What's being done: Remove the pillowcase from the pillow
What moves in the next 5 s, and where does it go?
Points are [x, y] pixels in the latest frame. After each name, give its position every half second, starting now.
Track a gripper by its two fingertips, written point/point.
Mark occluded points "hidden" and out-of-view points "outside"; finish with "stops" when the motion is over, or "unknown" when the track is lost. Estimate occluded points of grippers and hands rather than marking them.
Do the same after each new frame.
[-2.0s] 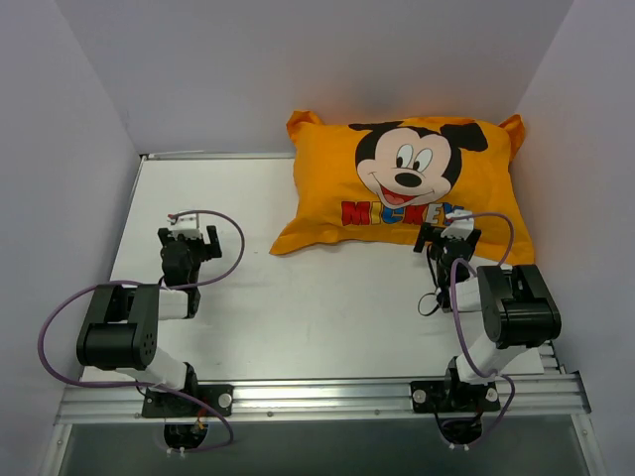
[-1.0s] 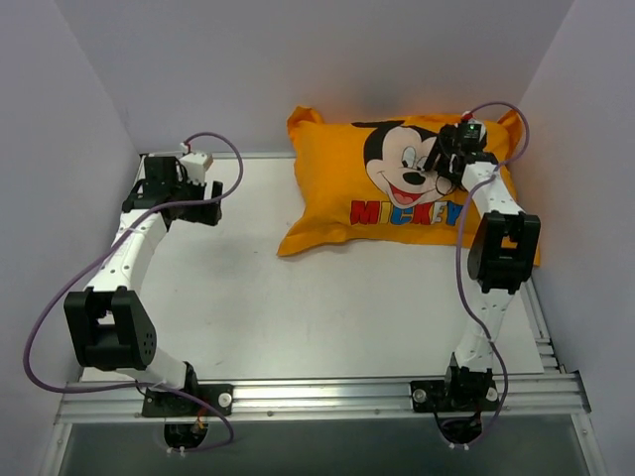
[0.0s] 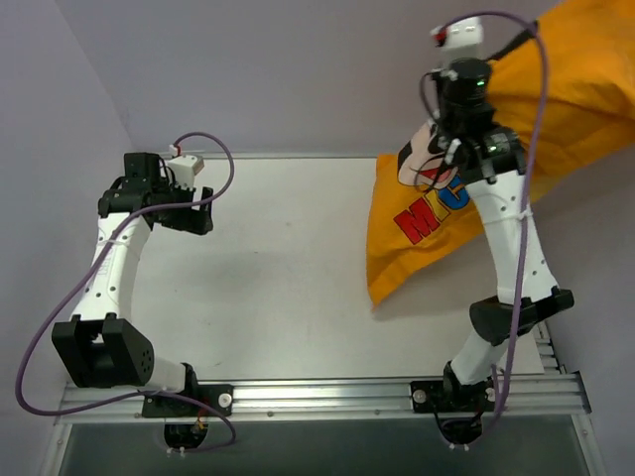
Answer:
orange Mickey Mouse pillowcase: [499, 149] [301, 206] [286, 216] [286, 240] [289, 245] [271, 266] [255, 271] [252, 272] [262, 262] [305, 234] [304, 234]
robot's left gripper: [182, 219]/[213, 227] [140, 211]/[171, 207] [145, 200]/[176, 198] [173, 241]/[203, 244] [144, 239]/[176, 238] [142, 239]/[174, 236] [145, 239]/[176, 236] [133, 239]/[166, 237] [116, 229]/[150, 227] [147, 235]/[177, 238] [189, 204]/[216, 213]
robot's right gripper: [460, 87]/[461, 86] [258, 240]/[258, 239] [235, 295]/[241, 262] [264, 220]/[286, 188] [357, 214]/[378, 212] [313, 273]/[327, 267] [320, 272]/[335, 268] [349, 250]/[377, 248] [367, 246]/[367, 246] [377, 136]/[404, 143] [390, 200]/[420, 209]

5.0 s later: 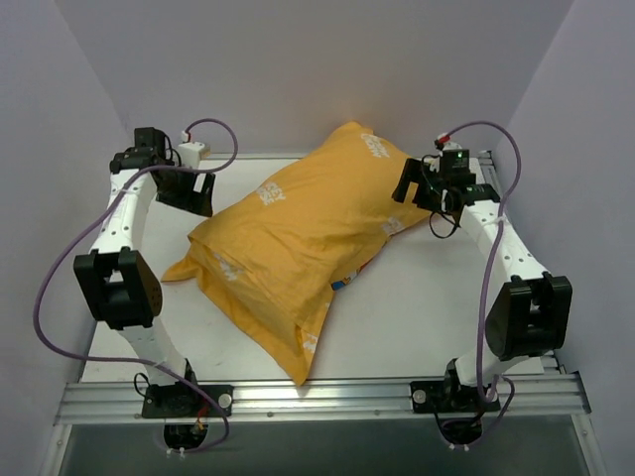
orange Mickey Mouse pillowcase: [305, 234] [286, 233] [267, 234] [262, 234] [262, 234] [260, 233] [257, 232] [249, 229] [239, 221] [246, 223] [246, 223]
robot's left gripper: [187, 206]/[214, 215] [220, 247]/[237, 256] [259, 272]/[271, 297] [282, 221]/[298, 252] [325, 251]/[335, 275] [326, 250]/[326, 251] [308, 233]/[308, 233] [268, 228]/[268, 228] [233, 204]/[253, 225] [324, 208]/[334, 243] [318, 233]/[328, 265]
robot's right gripper: [392, 195]/[422, 203] [355, 190]/[374, 197] [249, 174]/[269, 174] [374, 132]/[407, 140] [377, 238]/[408, 245] [350, 253]/[375, 257] [329, 243]/[341, 245] [382, 256]/[382, 256] [350, 264]/[350, 264] [346, 260]/[346, 260] [350, 257]/[350, 257]

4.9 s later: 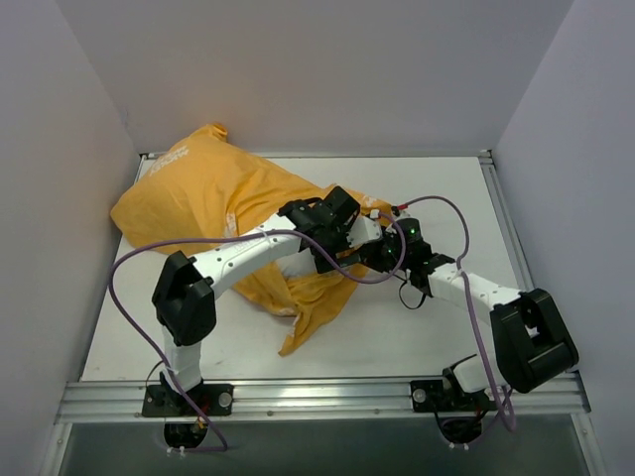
orange Mickey Mouse pillowcase: [246, 223] [249, 223] [245, 226] [235, 231] [235, 227] [231, 222] [231, 212] [231, 203] [227, 204] [229, 208] [229, 208]
white pillow: [244, 218] [243, 218] [240, 223] [236, 226] [236, 220] [235, 214] [236, 206] [237, 198] [235, 199] [237, 204] [238, 204]
robot's left gripper: [320, 233]/[329, 266] [314, 247]/[316, 253] [309, 252]/[309, 253] [294, 253]/[294, 254] [293, 217]/[294, 217] [303, 202]/[303, 203] [305, 175]/[306, 175] [298, 147]/[298, 148] [297, 157]/[297, 157] [310, 162]/[311, 163] [311, 162]/[311, 163]
robot's right gripper: [350, 257]/[350, 257] [365, 248]/[365, 248] [375, 213]/[375, 213] [372, 231]/[372, 231] [357, 232]/[357, 232] [348, 203]/[372, 204] [314, 260]/[319, 259] [306, 262]/[306, 262] [315, 249]/[338, 245] [307, 191]/[339, 186] [288, 196]/[316, 193]

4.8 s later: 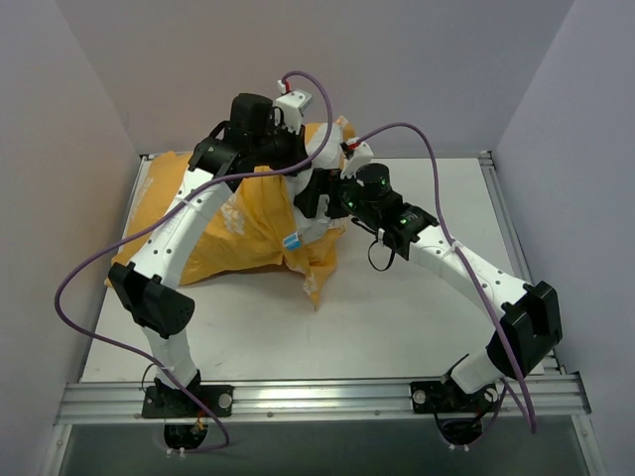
orange Mickey Mouse pillowcase: [229, 208] [229, 208] [225, 216] [222, 220] [222, 220] [222, 221] [227, 222] [230, 233] [228, 246] [224, 245] [216, 242]
white pillow: [238, 204] [238, 204] [236, 211] [235, 215] [235, 215] [235, 216] [244, 217] [259, 228] [266, 246] [265, 250] [261, 250]
robot's left gripper: [311, 163]/[311, 163] [311, 163]/[312, 163] [306, 164]/[307, 165] [273, 172]/[297, 192] [206, 223]/[235, 239] [237, 205]/[262, 220] [246, 215]/[246, 215] [211, 215]/[211, 215] [203, 227]/[222, 237] [305, 176]/[321, 201] [333, 210]/[339, 218]
robot's right gripper: [293, 199]/[322, 196] [290, 193]/[317, 192] [287, 195]/[288, 195] [299, 222]/[301, 222] [299, 221]/[301, 222] [300, 223]/[301, 224] [305, 222]/[306, 223] [341, 237]/[342, 237] [333, 281]/[335, 281] [335, 293]/[336, 293] [335, 294]/[337, 294]

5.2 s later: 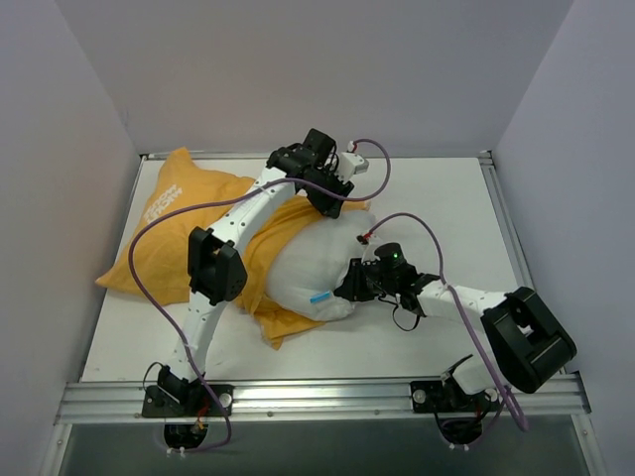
orange Mickey Mouse pillowcase: [216, 242] [215, 242] [210, 250] [223, 269] [221, 270] [223, 268] [249, 235] [256, 223] [257, 221] [264, 226] [261, 234]
white pillow: [261, 250] [261, 250] [262, 253] [272, 264] [271, 263] [272, 261] [293, 236] [301, 225] [303, 222] [318, 225] [325, 229]
robot's left gripper: [331, 207]/[338, 216] [323, 191]/[328, 195] [288, 194]/[288, 194] [241, 177]/[255, 186] [174, 169]/[206, 179] [135, 297]/[164, 308] [179, 251]/[203, 265] [160, 250]/[185, 266] [174, 258]/[196, 269] [171, 255]/[172, 255] [116, 238]/[116, 238]
robot's right gripper: [336, 295]/[337, 295] [337, 296]/[338, 295] [345, 288]/[346, 288] [367, 276]/[369, 276] [366, 277]/[368, 278] [365, 272]/[367, 272] [372, 269]/[374, 270] [381, 254]/[382, 254] [382, 254]/[384, 255] [409, 246]/[411, 247] [431, 245]/[432, 247]

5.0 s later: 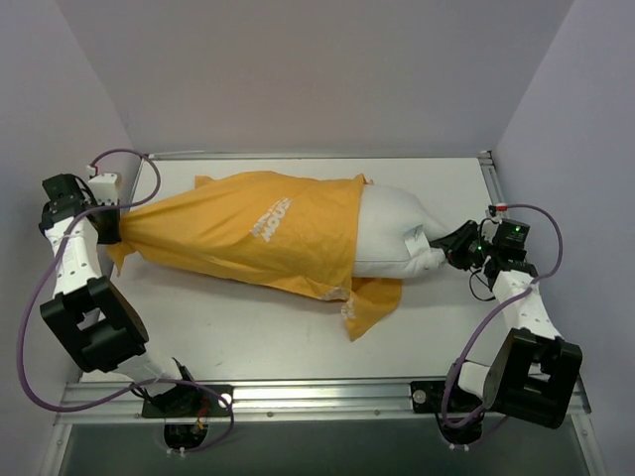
orange Mickey Mouse pillowcase: [262, 235] [248, 227] [241, 248] [194, 271] [171, 295] [174, 295] [179, 298] [178, 296] [180, 296] [181, 296] [227, 273]
white pillow: [324, 229] [335, 222] [337, 237] [275, 267] [240, 291] [240, 291] [241, 292] [242, 297] [243, 299] [245, 297] [300, 273]
robot's left gripper: [116, 238]/[116, 238] [75, 208]/[76, 208] [79, 244]/[79, 244] [39, 267]/[39, 267] [45, 248]/[46, 248] [84, 244]/[85, 244] [142, 239]/[172, 253] [253, 207]/[273, 228] [286, 214]/[304, 228] [287, 225]/[287, 225] [243, 196]/[243, 196]
robot's right gripper: [430, 245]/[431, 247] [459, 220]/[460, 222] [472, 220]/[473, 222] [512, 202]/[512, 203] [444, 198]/[449, 201] [311, 239]/[338, 233] [303, 262]/[311, 260] [308, 265]/[309, 264] [310, 269]/[311, 268] [318, 262]/[319, 261] [392, 234]/[393, 234]

